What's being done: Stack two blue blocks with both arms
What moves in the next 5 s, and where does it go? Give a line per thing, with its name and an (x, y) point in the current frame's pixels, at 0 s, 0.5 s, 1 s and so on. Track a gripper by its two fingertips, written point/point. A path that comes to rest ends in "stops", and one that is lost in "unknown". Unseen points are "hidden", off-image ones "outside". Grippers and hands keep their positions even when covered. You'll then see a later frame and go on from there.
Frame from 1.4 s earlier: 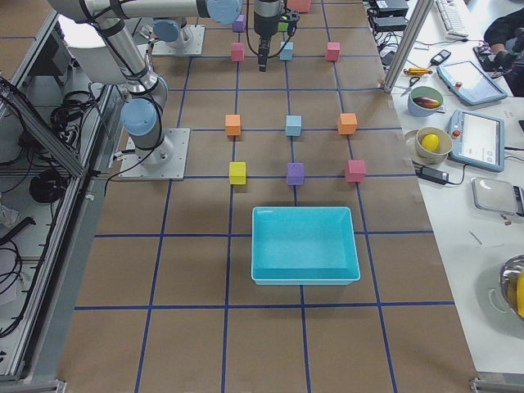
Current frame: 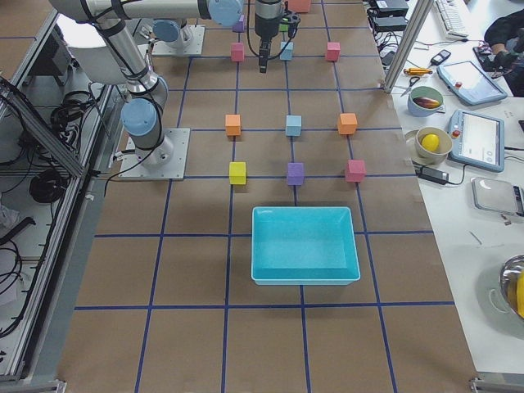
light blue block: (293, 125) (293, 125) (293, 125) (293, 125) (293, 125) (288, 115) (281, 101) (274, 86) stops
light blue block: (286, 51) hidden hidden hidden (286, 51) hidden hidden hidden hidden (294, 37) hidden
right gripper: (263, 73)/(264, 67) (282, 95)/(282, 88) (297, 114)/(297, 107) (300, 127)/(300, 118) (295, 130)/(295, 121) (288, 120)/(288, 112) (281, 105)/(281, 97) (274, 90)/(274, 82) (273, 88)/(273, 81) (271, 89)/(271, 82) (275, 85)/(275, 78)
left gripper: outside outside (284, 29)/(284, 23) (286, 46)/(286, 39) (286, 52)/(286, 45) (287, 54)/(287, 47) (287, 53)/(287, 47) (287, 52)/(287, 47) (289, 47)/(289, 41) (293, 41)/(293, 35) (293, 41)/(293, 36)

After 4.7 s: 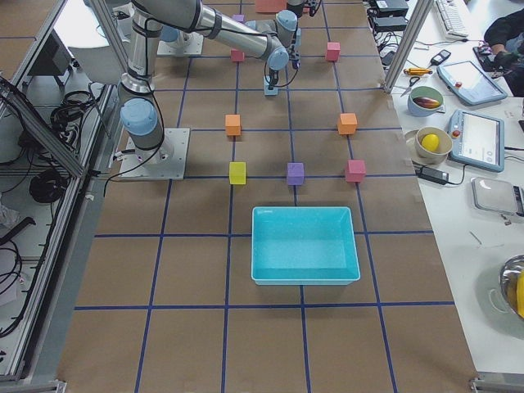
light blue block: (294, 37) hidden hidden hidden (279, 63) (277, 67) (273, 72) (271, 75) stops
right gripper: (271, 89)/(271, 82) (278, 83)/(278, 76) (282, 78)/(282, 71) (282, 77)/(282, 71) (282, 77)/(282, 71) (279, 78)/(279, 71) (274, 79)/(274, 72) (273, 78)/(273, 72) (275, 75)/(275, 69) stops
left gripper: (294, 38)/(294, 33) (292, 44)/(292, 38) (289, 49)/(289, 44) (285, 56)/(285, 50) (280, 63)/(280, 57) (277, 68)/(277, 62) (273, 73)/(273, 67) (272, 74)/(272, 67) (274, 68)/(274, 61) (276, 62)/(276, 56) (276, 58)/(276, 52)

